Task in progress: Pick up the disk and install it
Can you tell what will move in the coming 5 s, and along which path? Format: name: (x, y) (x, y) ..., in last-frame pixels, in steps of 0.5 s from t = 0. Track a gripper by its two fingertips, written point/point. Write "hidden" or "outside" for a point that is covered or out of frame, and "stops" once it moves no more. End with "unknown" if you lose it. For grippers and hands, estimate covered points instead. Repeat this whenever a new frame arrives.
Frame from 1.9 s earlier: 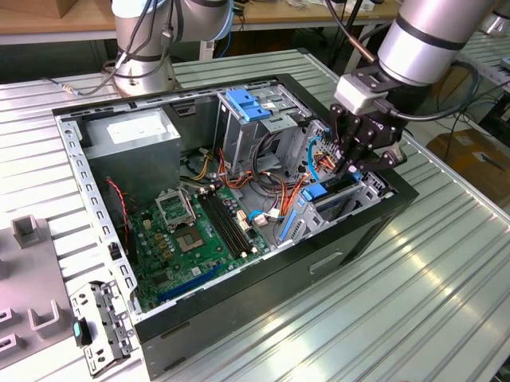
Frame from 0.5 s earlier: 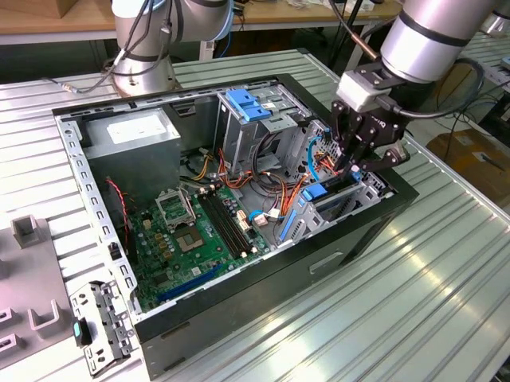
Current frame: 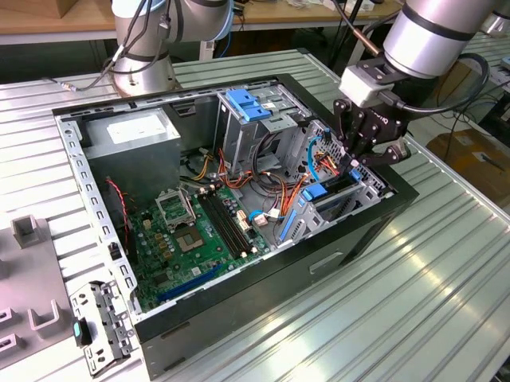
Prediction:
gripper: (342, 168)/(346, 172) (344, 170)/(345, 170) (344, 170)/(344, 170) (343, 170)/(343, 170) (343, 170)/(343, 170) (342, 170)/(342, 171) (342, 170)/(342, 170) (344, 166)/(344, 166) (346, 158)/(347, 158) (342, 143)/(343, 143) (337, 133)/(337, 133)

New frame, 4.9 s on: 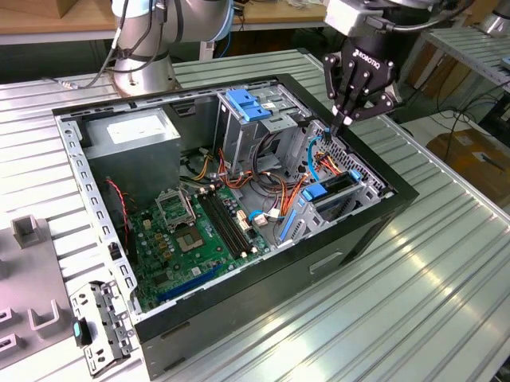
gripper: (338, 134)/(338, 134) (332, 131)/(332, 131) (328, 130)/(328, 130) (329, 131)/(329, 131) (329, 132)/(330, 132) (333, 136)/(333, 136) (332, 136)/(335, 138) (329, 132)/(336, 136) (329, 129)/(336, 133) (325, 128)/(331, 132) (325, 134)/(331, 138)

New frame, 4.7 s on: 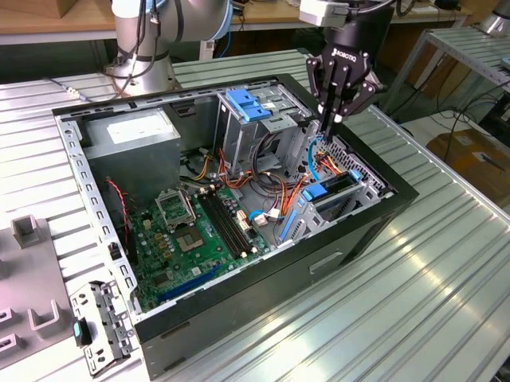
blue SATA data cable: (314, 155) (313, 157) (314, 158) (315, 158) (315, 158) (315, 159) (315, 160) (315, 163) (313, 165) stops
gripper: (325, 131)/(332, 135) (325, 135)/(331, 139) (330, 142)/(330, 142) (330, 145)/(335, 148) (330, 148)/(336, 151) (332, 150)/(335, 151) (332, 152)/(335, 153) (334, 157)/(337, 159) (329, 161)/(332, 162) (328, 164)/(331, 165) (330, 168)/(333, 169)

